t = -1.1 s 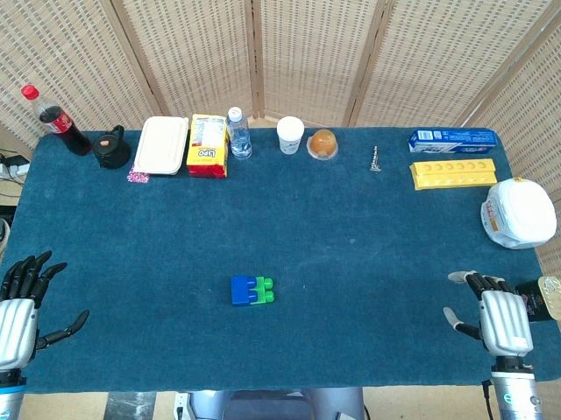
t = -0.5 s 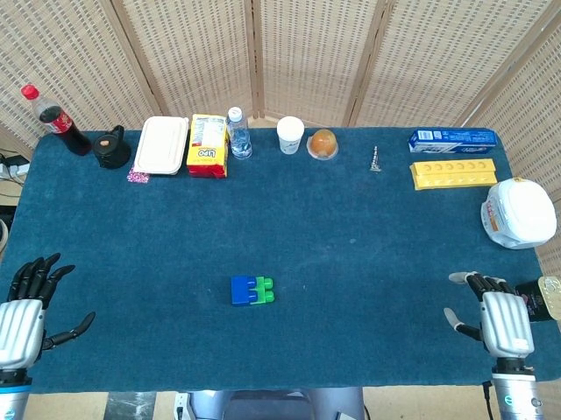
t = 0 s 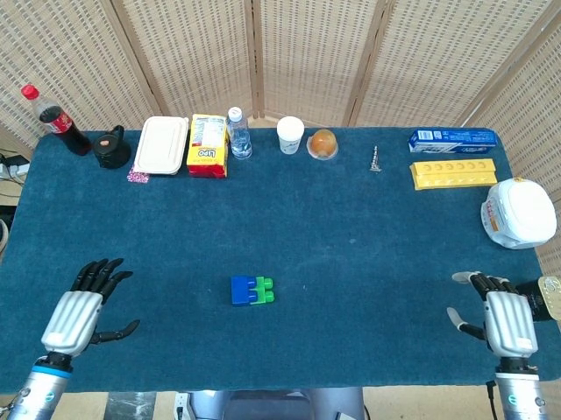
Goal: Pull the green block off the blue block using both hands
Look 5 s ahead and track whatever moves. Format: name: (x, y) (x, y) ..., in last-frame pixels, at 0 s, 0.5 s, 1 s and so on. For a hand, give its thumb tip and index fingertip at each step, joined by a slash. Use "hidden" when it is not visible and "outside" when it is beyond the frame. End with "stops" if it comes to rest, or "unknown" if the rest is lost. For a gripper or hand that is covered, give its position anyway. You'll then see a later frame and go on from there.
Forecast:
blue block: (244, 291) (244, 291) (244, 291) (244, 290) (245, 287) (252, 277) (271, 267) (299, 257) (322, 258) (334, 259) (341, 260)
green block: (262, 291) (262, 291) (262, 291) (262, 290) (262, 287) (269, 279) (289, 271) (319, 262) (343, 262) (354, 264) (357, 273)
left robot hand: (139, 321)/(132, 273) (192, 316)/(194, 272) (234, 310)/(240, 270) (243, 310)/(249, 273) (242, 303)/(245, 272) (248, 293)/(253, 261) (265, 283)/(273, 249) (294, 270)/(300, 236) (318, 267)/(321, 236) (330, 265)/(332, 236) (340, 268)/(342, 240)
right robot hand: (449, 308)/(452, 277) (455, 307)/(460, 275) (460, 309)/(465, 276) (467, 312)/(472, 280) (474, 314)/(481, 282) (459, 310)/(464, 278) (419, 302)/(421, 269) (384, 297)/(386, 263) (368, 286)/(370, 253) (360, 285)/(360, 254) (359, 287)/(360, 260)

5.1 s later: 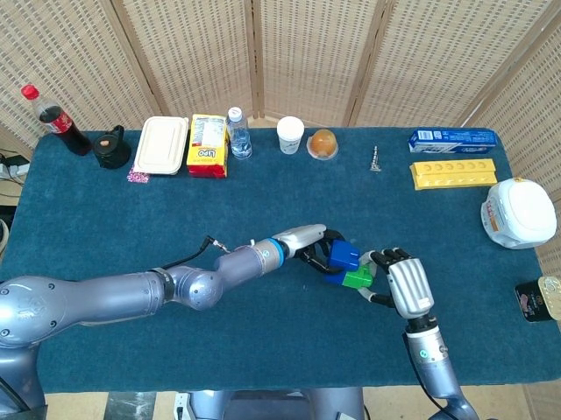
blue block: (342, 261) (342, 258) (342, 257) (339, 255) (325, 252) (308, 252) (292, 256) (268, 262) (247, 269) (239, 271) (238, 272)
green block: (358, 275) (358, 273) (358, 271) (362, 268) (368, 273) (372, 282) (379, 291) (383, 295) stops
left robot hand: (342, 269)/(344, 241) (343, 267)/(345, 238) (344, 265)/(346, 237) (340, 263)/(342, 234) (325, 261)/(327, 231) (308, 263)/(310, 232) (292, 268)/(296, 236) (268, 278)/(274, 244) (251, 283)/(260, 241) (221, 277)/(229, 227) (159, 281)/(157, 229)
right robot hand: (359, 288)/(360, 261) (359, 286)/(361, 264) (359, 285)/(362, 263) (364, 283)/(368, 264) (373, 288)/(377, 271) (378, 296)/(377, 273) (386, 293)/(381, 262) (390, 288)/(385, 253) (392, 286)/(388, 251) (404, 284)/(401, 250) (420, 288)/(420, 254)

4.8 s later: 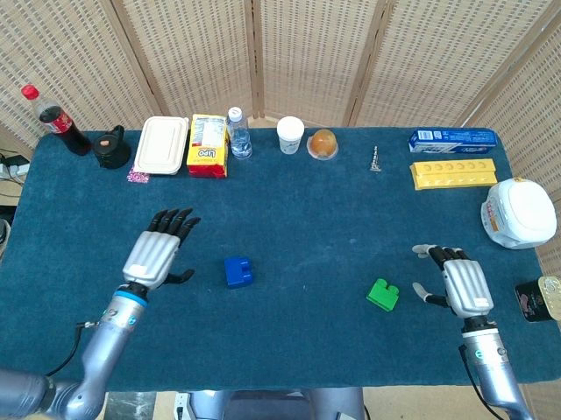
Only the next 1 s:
left robot hand: (194, 270)/(200, 219) (107, 297)/(93, 244) (69, 324)/(42, 273)
right robot hand: (415, 283)/(413, 249) (429, 295)/(430, 260) (451, 309)/(455, 276)

